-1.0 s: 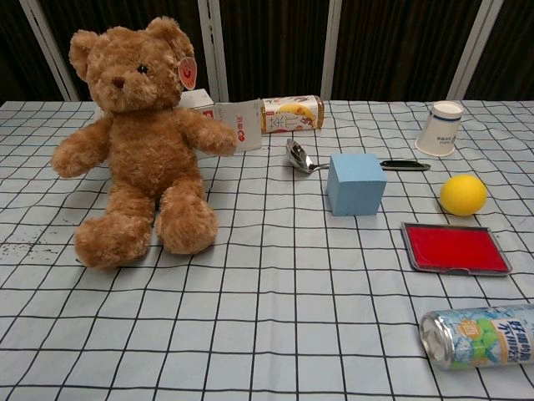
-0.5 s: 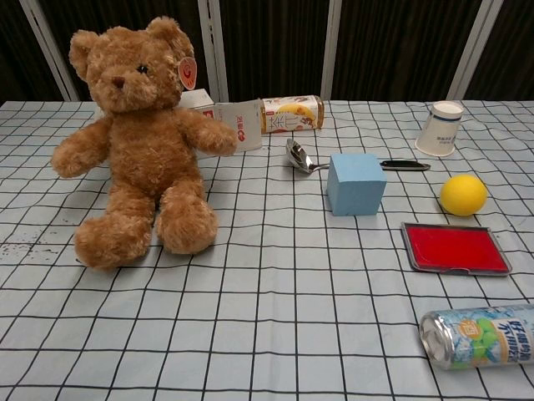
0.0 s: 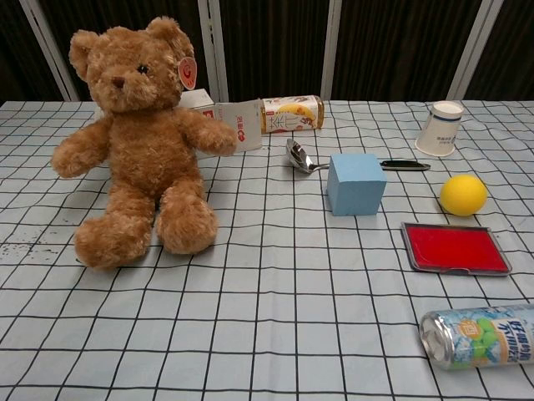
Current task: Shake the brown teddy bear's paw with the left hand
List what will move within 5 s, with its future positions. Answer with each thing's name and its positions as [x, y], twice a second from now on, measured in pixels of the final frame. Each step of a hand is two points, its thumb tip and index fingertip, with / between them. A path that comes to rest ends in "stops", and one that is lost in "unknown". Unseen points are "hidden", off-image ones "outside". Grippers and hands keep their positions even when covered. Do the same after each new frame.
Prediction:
left robot hand: outside outside outside [28, 181]/[36, 118] [67, 187]/[73, 124] [92, 185]/[94, 132] [92, 172]/[94, 132] [86, 156]/[85, 118] [85, 145]/[80, 105] [69, 158]/[70, 121] [79, 149]/[80, 110]

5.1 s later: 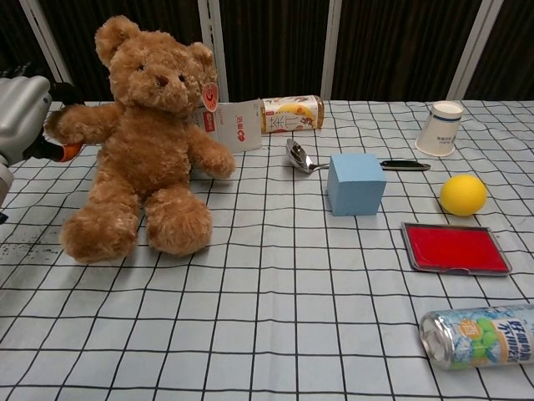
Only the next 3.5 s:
brown teddy bear: [143, 142] [123, 149] [134, 143] [119, 151] [128, 150] stops
left robot hand: [82, 145]/[83, 106] [60, 161]/[63, 124] [73, 145]/[76, 106] [54, 163]/[58, 126] [64, 164]/[66, 114] [58, 166]/[63, 97] outside outside

